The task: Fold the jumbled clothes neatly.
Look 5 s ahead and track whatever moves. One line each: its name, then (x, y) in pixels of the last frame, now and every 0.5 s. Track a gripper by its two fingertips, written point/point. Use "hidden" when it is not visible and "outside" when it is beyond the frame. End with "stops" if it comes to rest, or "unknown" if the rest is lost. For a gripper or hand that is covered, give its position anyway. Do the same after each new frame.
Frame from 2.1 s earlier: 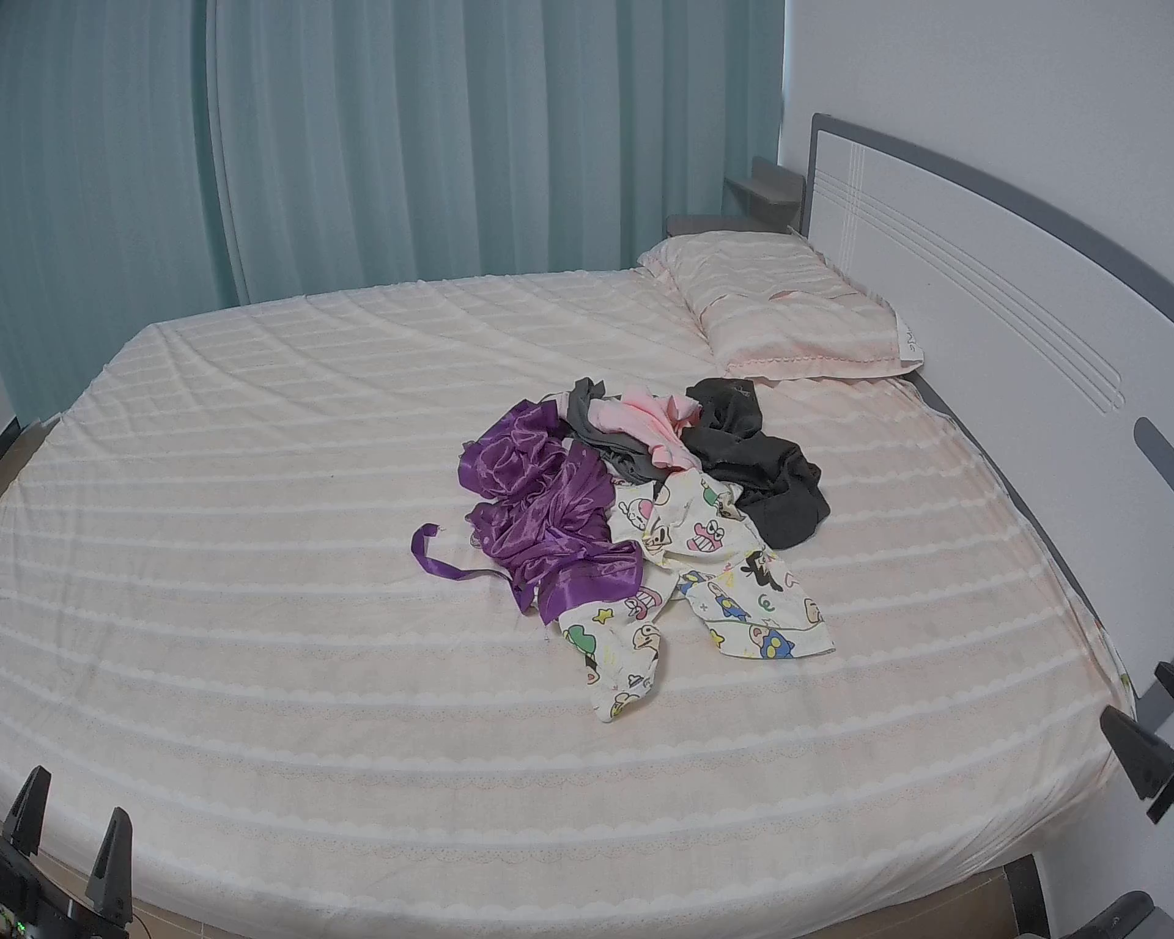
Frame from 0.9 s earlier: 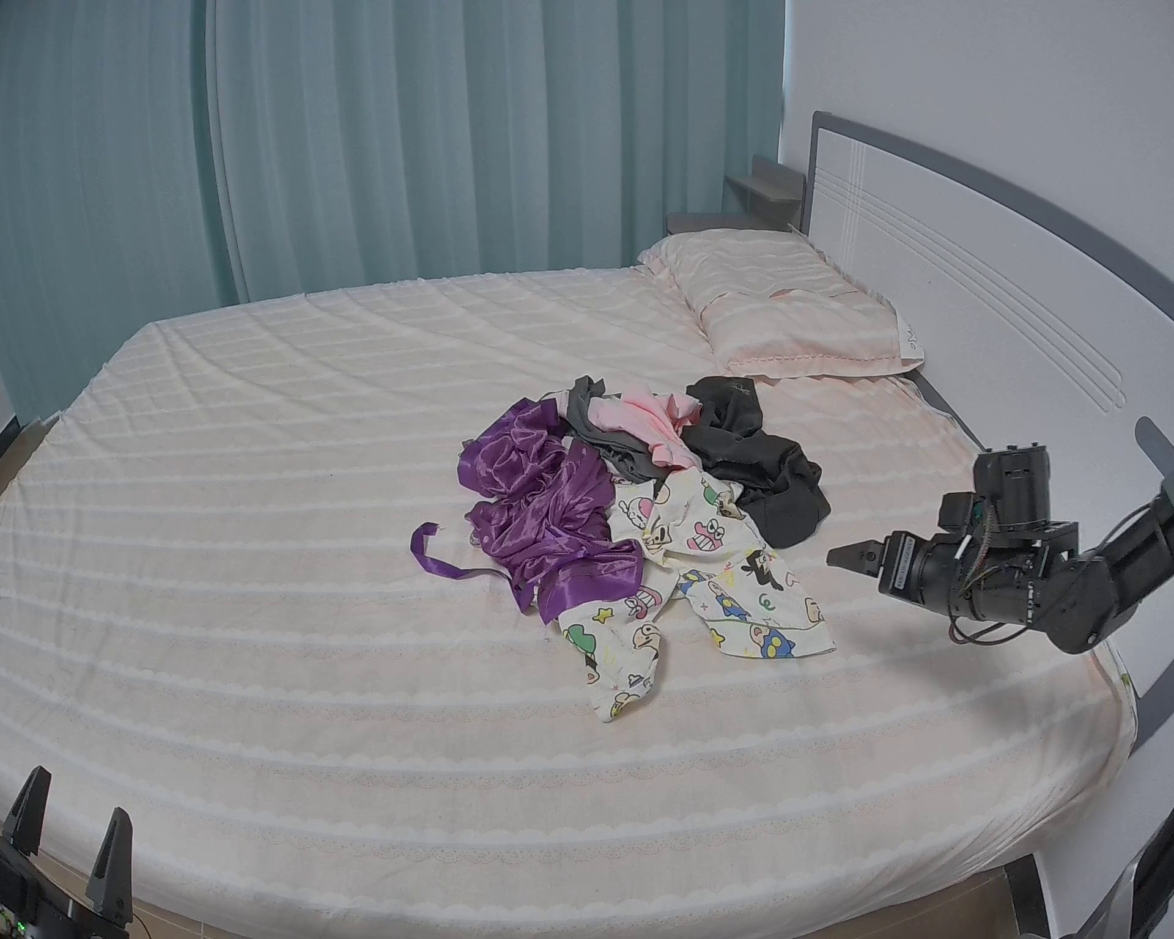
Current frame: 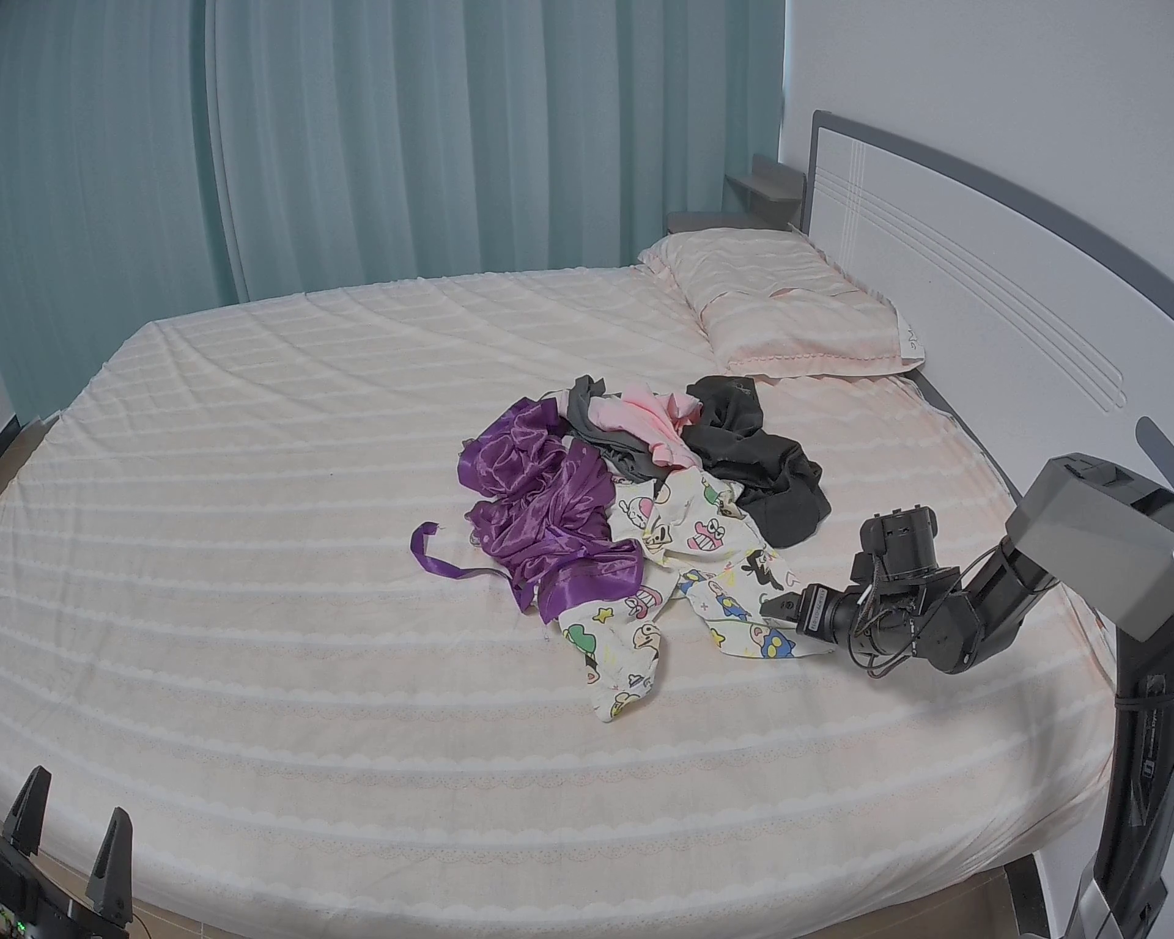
white cartoon-print pajama shirt: (686, 576) (683, 576) (682, 576) (675, 577) (692, 591) (702, 603) (708, 615) (726, 622) (760, 622) stops
robot's left gripper: (45, 770)/(120, 810) (45, 770)/(120, 810) (45, 770)/(120, 810) (45, 770)/(120, 810) (45, 769)/(123, 813) (51, 775)/(140, 827) outside/(34, 725) (150, 690)/(234, 774) (364, 698)/(455, 774) (518, 727)/(613, 782) (573, 701)/(666, 731)
robot's right gripper: (766, 609)/(829, 631) (713, 620)/(780, 637) (717, 641)/(753, 640) (756, 642)/(761, 642) (787, 698)/(792, 699) (835, 743)/(838, 744) (874, 719)/(875, 720) (903, 641)/(903, 643) (973, 551)/(970, 555) (965, 546)/(963, 550) (951, 524)/(949, 529)

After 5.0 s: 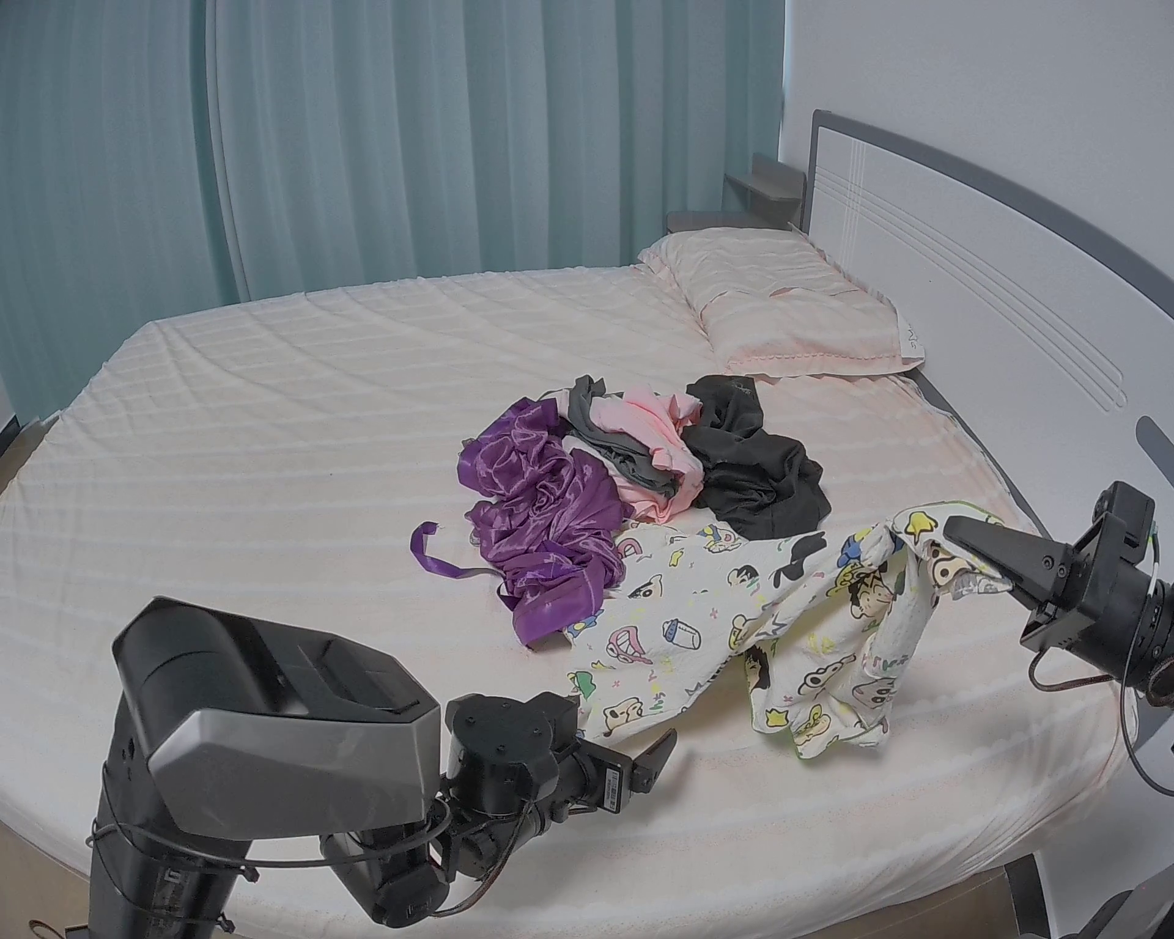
white cartoon-print pajama shirt: (769, 624) (770, 613) (770, 613) (717, 558) (692, 586) (675, 636) (662, 656) (656, 633) (651, 610) (660, 612) (673, 621)
robot's left gripper: (573, 701)/(666, 731) (582, 688)/(657, 707) (573, 668)/(579, 668) (446, 484)/(453, 482) (333, 402)/(340, 399) (391, 593)/(398, 591) (427, 648)/(434, 646) (431, 653)/(437, 652) (414, 632)/(421, 630) stops
robot's right gripper: (951, 524)/(949, 529) (963, 505)/(961, 510) (958, 517)/(956, 521) (949, 456)/(949, 461) (935, 393)/(936, 399) (855, 550)/(857, 554) (822, 599)/(826, 602) (833, 583)/(837, 586) (835, 580)/(839, 584) (841, 572)/(844, 576) (844, 565)/(848, 569)

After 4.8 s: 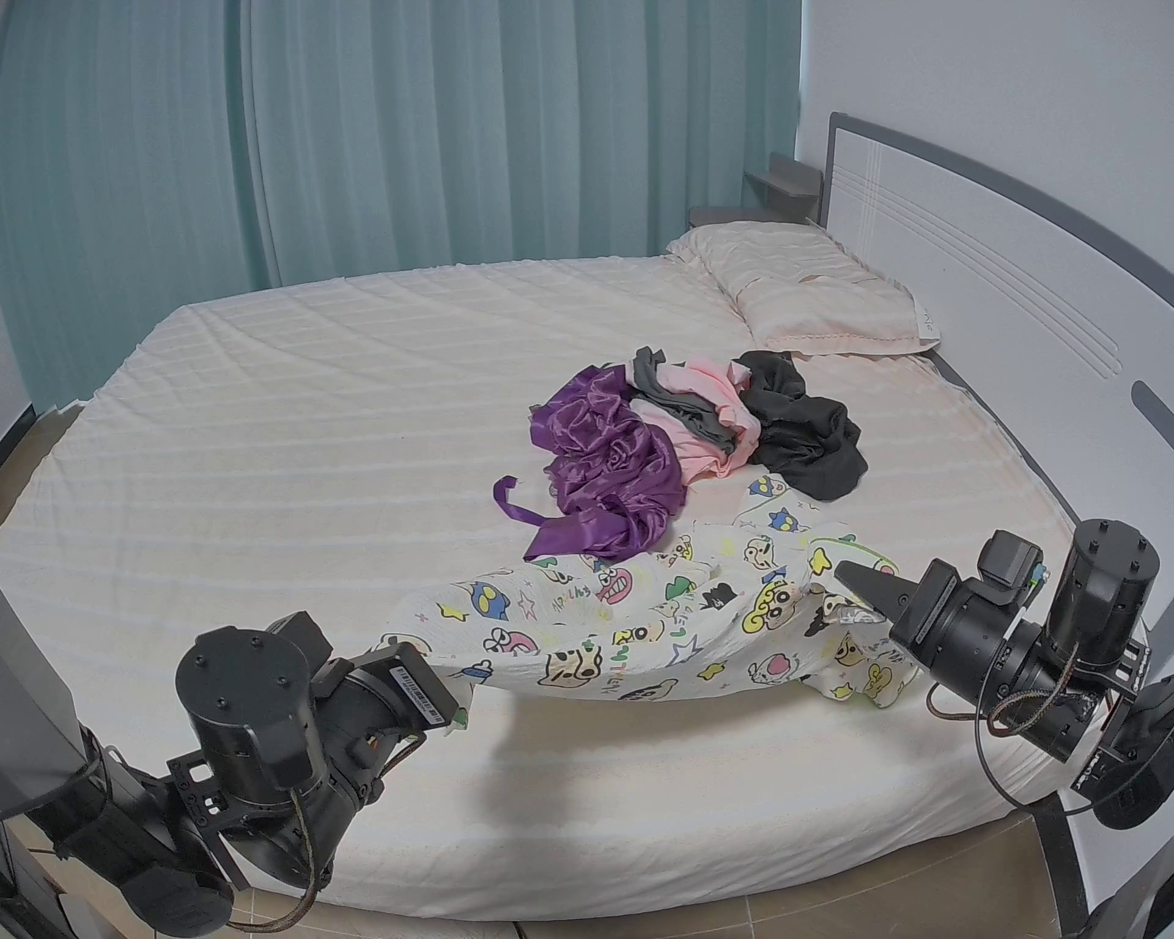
white cartoon-print pajama shirt: (670, 614) (679, 631) (690, 644) (697, 653) (695, 653) (701, 624) (695, 585) (663, 572) (632, 598) (618, 640) (612, 669)
robot's left gripper: (413, 625)/(419, 622) (414, 629)/(421, 627) (416, 631)/(422, 629) (416, 632)/(423, 630) (402, 625)/(409, 622) (376, 600)/(383, 598) (277, 508)/(282, 505) (288, 423)/(295, 418) (335, 443)/(341, 439) (358, 476)/(364, 473) (375, 498)/(381, 495)
robot's right gripper: (843, 569)/(846, 572) (845, 564)/(849, 568) (846, 562)/(849, 566) (848, 559)/(852, 562) (870, 540)/(873, 545) (959, 510)/(958, 513) (1096, 355)/(1091, 359) (988, 228)/(988, 234) (903, 306)/(905, 310) (870, 344)/(873, 348) (844, 381)/(847, 385)

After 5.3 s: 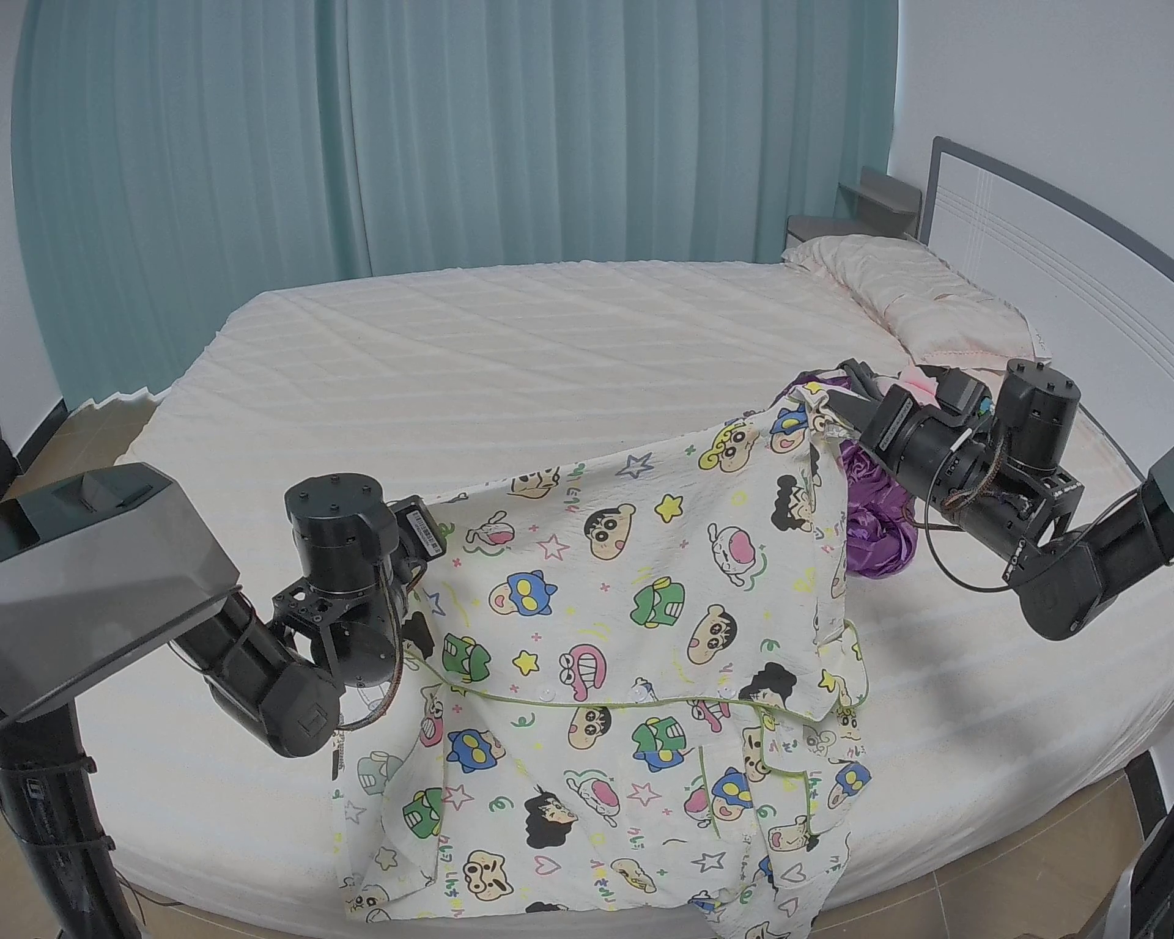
white cartoon-print pajama shirt: (611, 673) (608, 678) (606, 683) (602, 712) (602, 712) (602, 726) (602, 738) stops
robot's left gripper: (378, 504)/(383, 501) (389, 501)/(395, 498) (376, 494)/(416, 474) (317, 508)/(387, 470) (288, 544)/(360, 505) (267, 619)/(334, 561) (292, 645)/(361, 586) (311, 662)/(382, 605) (320, 668)/(393, 612) (320, 668)/(393, 612) (323, 675)/(396, 621)
robot's right gripper: (835, 397)/(838, 400) (826, 404)/(829, 408) (795, 395)/(821, 419) (807, 400)/(853, 450) (839, 508)/(887, 556) (868, 601)/(914, 645) (850, 693)/(900, 716) (857, 654)/(894, 693) (816, 675)/(853, 719) (838, 688)/(840, 691) (831, 605)/(833, 608)

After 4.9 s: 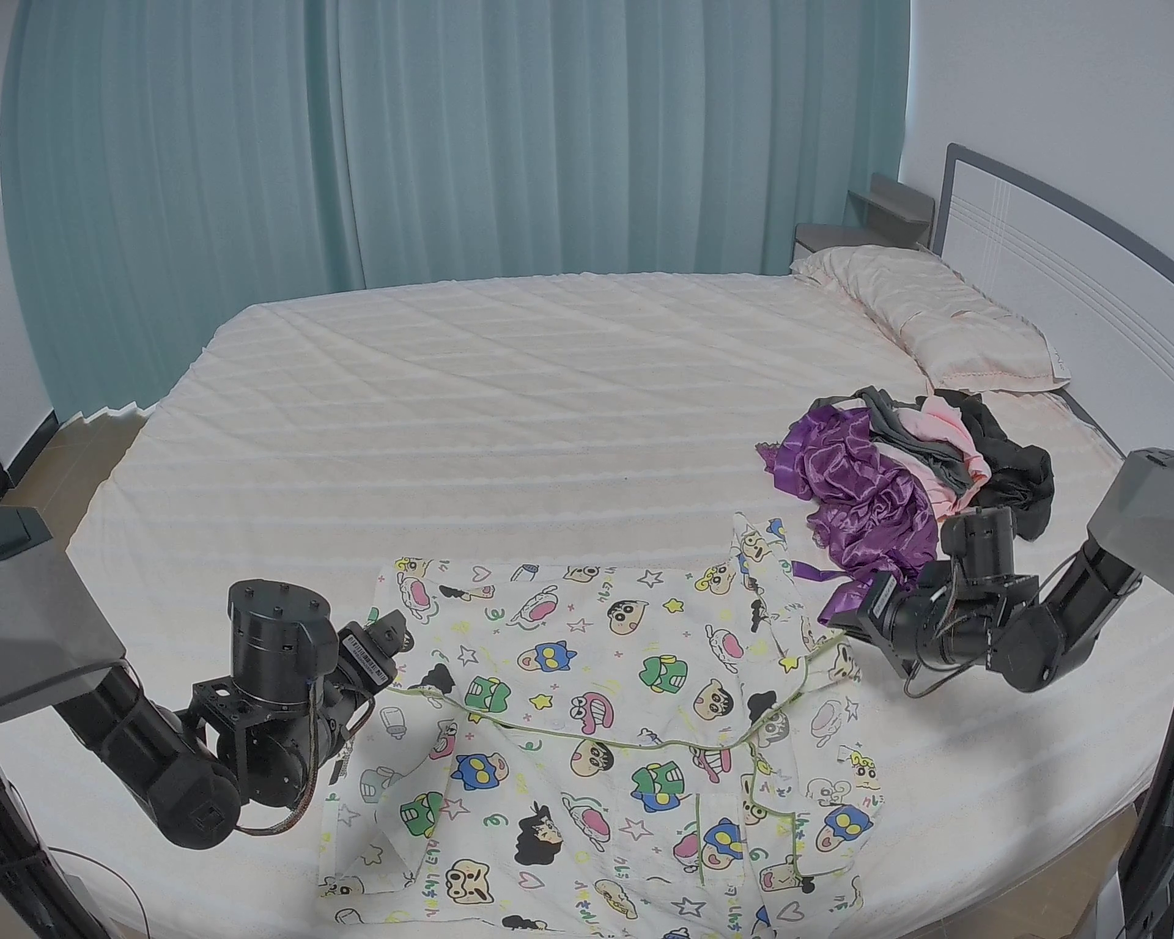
robot's left gripper: (323, 674)/(396, 619) (326, 682)/(400, 629) (327, 685)/(401, 632) (327, 685)/(401, 633) (327, 685)/(401, 633) (328, 685)/(402, 634) (328, 685)/(402, 634) (329, 688)/(403, 636) (331, 693)/(405, 643) stops
robot's right gripper: (832, 623)/(835, 626) (817, 582)/(837, 608) (823, 545)/(866, 602) (834, 567)/(882, 622) (825, 584)/(874, 639) (756, 624)/(817, 671) (778, 652)/(782, 655) (755, 616)/(759, 618) (711, 574)/(771, 626) (736, 598)/(799, 645) (804, 646)/(868, 681)

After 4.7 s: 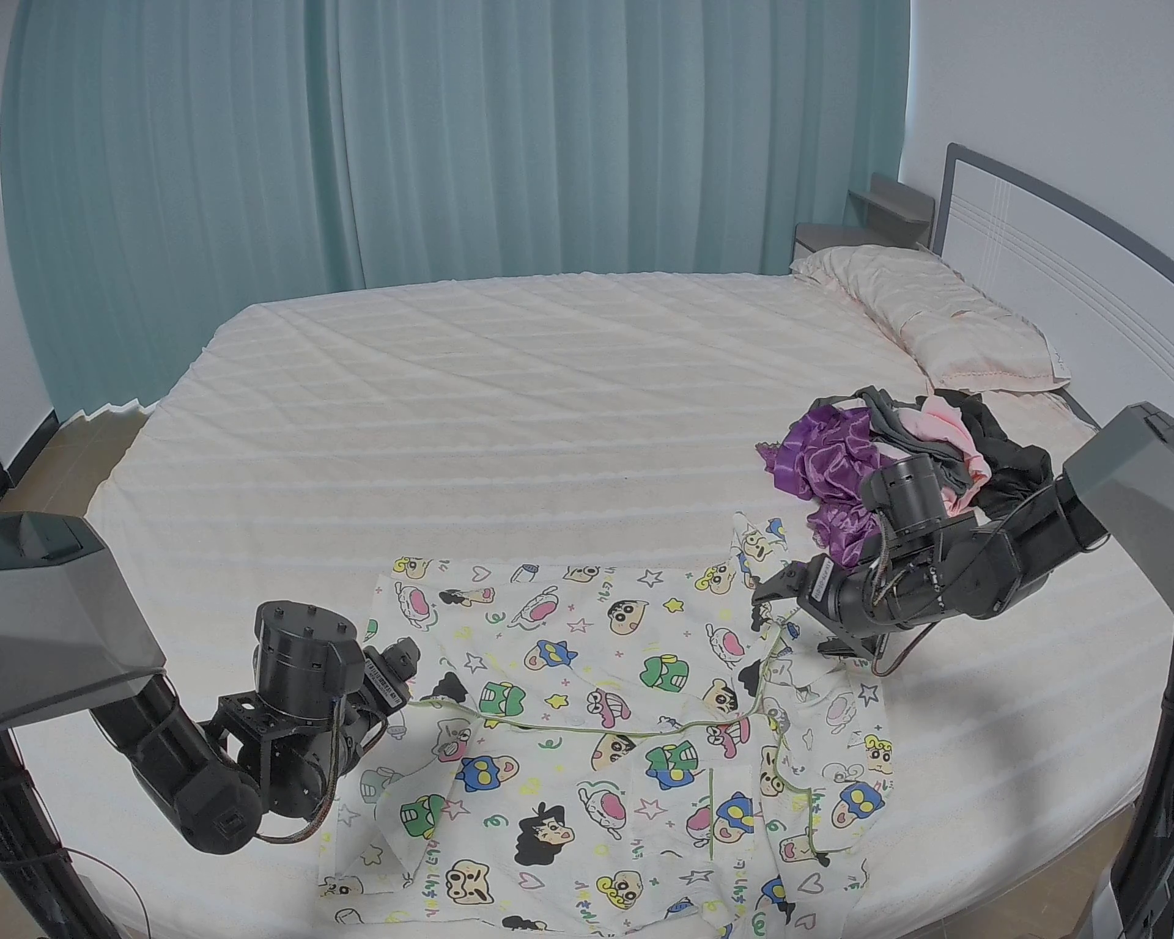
white cartoon-print pajama shirt: (607, 743) (607, 743) (607, 743) (618, 744) (629, 745) (637, 745) (640, 745) (646, 715) (648, 683) stops
robot's left gripper: (332, 696)/(407, 646) (335, 697)/(411, 648) (338, 699)/(414, 650) (338, 699)/(414, 650) (343, 709)/(421, 663) (341, 719)/(420, 674) (336, 739)/(411, 687) (353, 777)/(427, 726) (373, 828)/(455, 792) (369, 844)/(451, 811) (368, 813)/(400, 796)
robot's right gripper: (756, 599)/(819, 647) (836, 681)/(897, 705) (843, 726)/(899, 744) (891, 731)/(894, 732) (955, 705)/(957, 706) (971, 688)/(981, 697) (950, 668)/(988, 715) (924, 712)/(965, 756) (897, 748)/(946, 783) (873, 783)/(927, 810) (852, 810)/(910, 828)

